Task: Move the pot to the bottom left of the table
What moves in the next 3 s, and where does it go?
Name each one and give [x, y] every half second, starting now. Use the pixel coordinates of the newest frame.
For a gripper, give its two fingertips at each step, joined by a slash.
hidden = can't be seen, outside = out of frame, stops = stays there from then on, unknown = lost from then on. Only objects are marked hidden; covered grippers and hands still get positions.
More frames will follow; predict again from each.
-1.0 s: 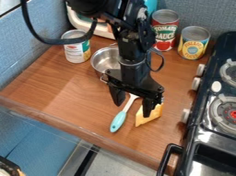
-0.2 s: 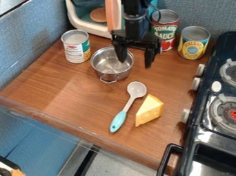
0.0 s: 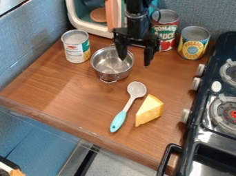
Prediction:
small steel pot: [112, 64] [112, 64] [111, 65] [104, 68] [83, 76] [66, 87] [55, 94]
black robot gripper: [122, 60]/[146, 66] [122, 73]/[139, 78] [126, 76]/[130, 78] [121, 75]/[125, 76] [103, 81]/[107, 83] [85, 94]/[90, 96] [75, 102]/[79, 103]

